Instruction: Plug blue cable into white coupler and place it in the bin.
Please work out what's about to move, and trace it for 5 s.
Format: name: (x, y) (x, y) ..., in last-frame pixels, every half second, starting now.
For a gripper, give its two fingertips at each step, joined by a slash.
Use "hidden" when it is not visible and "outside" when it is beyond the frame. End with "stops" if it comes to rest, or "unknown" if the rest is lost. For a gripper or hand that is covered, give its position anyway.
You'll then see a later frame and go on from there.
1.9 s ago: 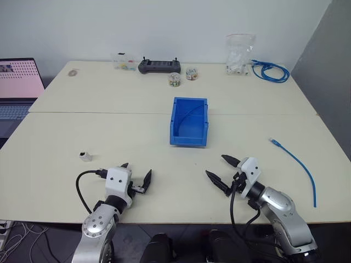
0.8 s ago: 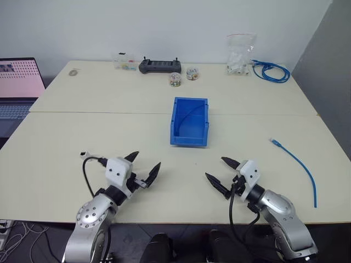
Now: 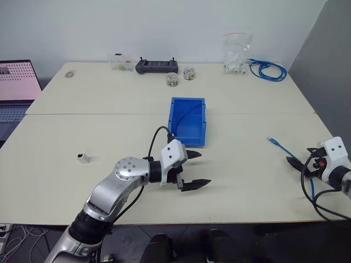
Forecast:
short blue cable: (302, 167) (302, 167) (295, 166) (252, 172) (209, 173) (200, 172) (200, 171) (200, 172) (205, 172) (227, 144) (252, 108)
left gripper: (202, 155)/(211, 180) (206, 153)/(215, 179) (205, 152)/(214, 177) (167, 167)/(177, 190) (134, 172)/(145, 193) (139, 167)/(148, 188) (152, 161)/(159, 182) (162, 168)/(165, 178) (170, 173)/(170, 177) (183, 157)/(184, 161) (196, 143)/(198, 145)
right gripper: (286, 157)/(307, 149) (290, 160)/(298, 156) (287, 160)/(290, 157) (242, 167)/(243, 164) (199, 171)/(200, 168) (198, 180)/(200, 168) (206, 190)/(208, 167) (205, 188)/(210, 163) (206, 195)/(210, 166) (209, 199)/(214, 171) (202, 169)/(210, 152)

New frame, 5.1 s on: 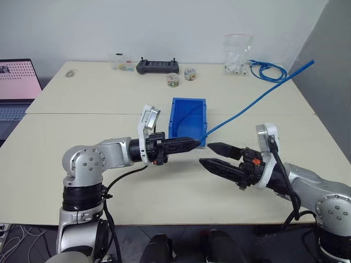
short blue cable: (256, 102) (260, 93) (263, 90) (266, 89) (264, 90) (258, 92) (253, 94) (246, 97) (244, 98) (244, 99) (235, 110)
white coupler: hidden hidden hidden hidden hidden hidden (85, 157) (85, 157) (85, 157) (85, 157) (105, 161)
left gripper: (199, 141)/(200, 144) (201, 138)/(202, 140) (201, 140)/(202, 143) (202, 145)/(203, 148) (175, 153)/(183, 154) (130, 165)/(148, 163) (86, 176)/(113, 172) (72, 163)/(100, 160) (75, 158)/(101, 157) (77, 156)/(97, 155) (102, 160)/(113, 160)
right gripper: (199, 160)/(207, 145) (189, 145)/(196, 133) (195, 139)/(197, 134) (197, 141)/(199, 138) (197, 141)/(199, 139) (196, 142)/(198, 139) (195, 142)/(197, 139) (193, 144)/(195, 141) (192, 145)/(194, 143) (192, 146)/(194, 143) (190, 151)/(192, 148)

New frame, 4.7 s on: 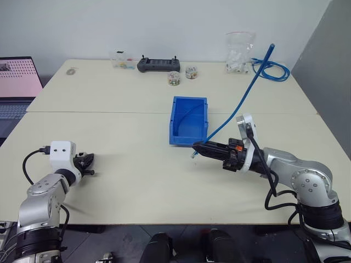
short blue cable: (243, 99) (229, 117) (214, 135) (192, 146) (173, 148) (173, 152) (172, 155) (177, 151) (200, 106) (193, 77) (165, 102)
white coupler: (84, 157) (119, 164) (154, 170) (174, 175) (174, 176) (174, 177) (174, 179) (175, 178) (182, 149) (188, 120) (192, 125)
left gripper: (78, 156)/(93, 154) (118, 162)/(127, 165) (157, 169)/(161, 175) (180, 174)/(181, 182) (180, 176)/(182, 185) (180, 177)/(181, 185) (179, 178)/(181, 187) (176, 178)/(177, 188) (164, 165)/(169, 182) (158, 144)/(168, 163) (155, 132)/(168, 149)
right gripper: (192, 146)/(194, 144) (189, 154)/(191, 151) (186, 162)/(188, 157) (177, 167)/(178, 162) (165, 169)/(167, 165) (164, 174)/(165, 169) (163, 175)/(164, 171) (165, 173)/(167, 169) (180, 139)/(182, 136) (185, 110)/(186, 107) (180, 106)/(185, 99)

